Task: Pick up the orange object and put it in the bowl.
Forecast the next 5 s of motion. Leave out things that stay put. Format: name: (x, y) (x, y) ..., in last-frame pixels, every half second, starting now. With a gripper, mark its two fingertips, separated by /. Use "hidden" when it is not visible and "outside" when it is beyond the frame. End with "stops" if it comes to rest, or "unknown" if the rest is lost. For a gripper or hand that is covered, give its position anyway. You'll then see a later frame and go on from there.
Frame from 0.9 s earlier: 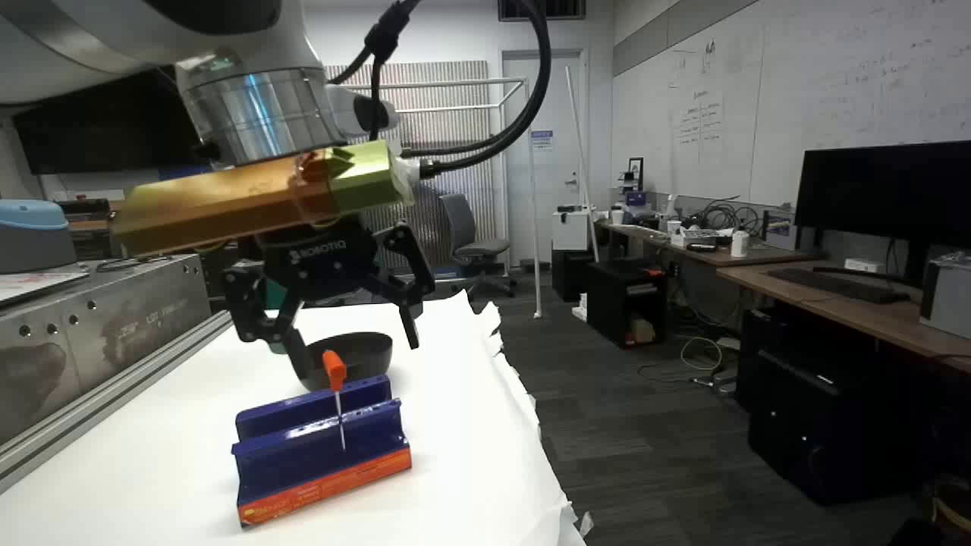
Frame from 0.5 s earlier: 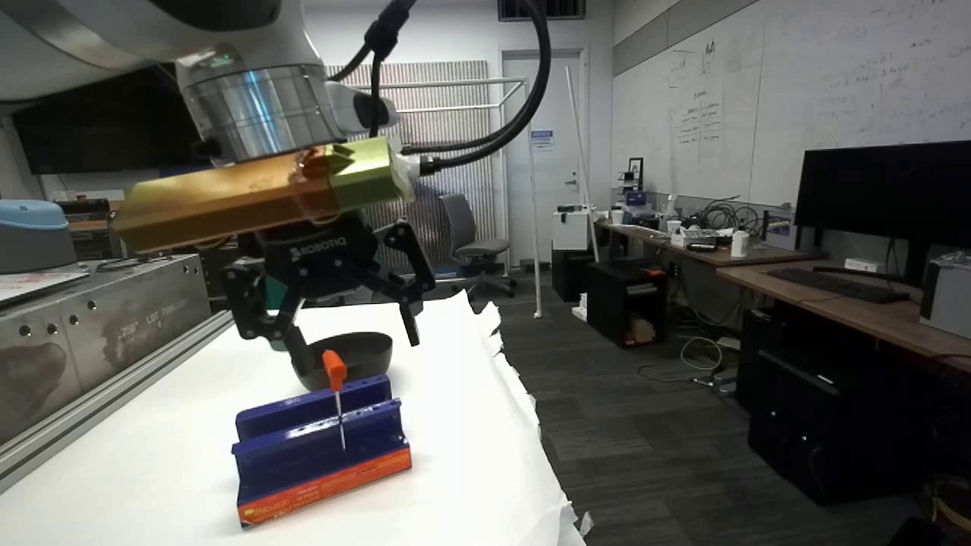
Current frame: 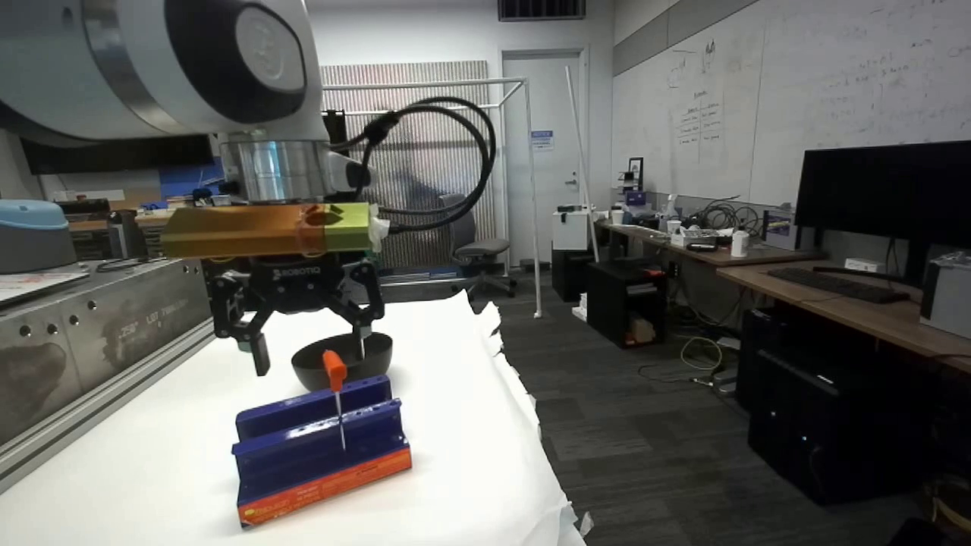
orange T-handle hex key: (337, 391) (337, 391) (337, 391) (350, 364) (337, 291) (332, 309) (322, 299) (339, 263) hidden hidden (350, 338)
blue and orange tool rack: (322, 450) (322, 450) (322, 450) (339, 438) (352, 440) stops
black bowl: (343, 362) (343, 362) (343, 362) (343, 362) (343, 362) (343, 362) (351, 347) stops
gripper: (357, 359)/(268, 372) (354, 378)/(283, 391) (352, 384)/(328, 391) (358, 350)/(342, 355) (345, 277)/(328, 282) (342, 297)/(327, 296) (330, 303)/(320, 298) (349, 253)/(340, 247) (365, 295)/(357, 288) (369, 334)/(361, 327) (367, 341)/(343, 323)

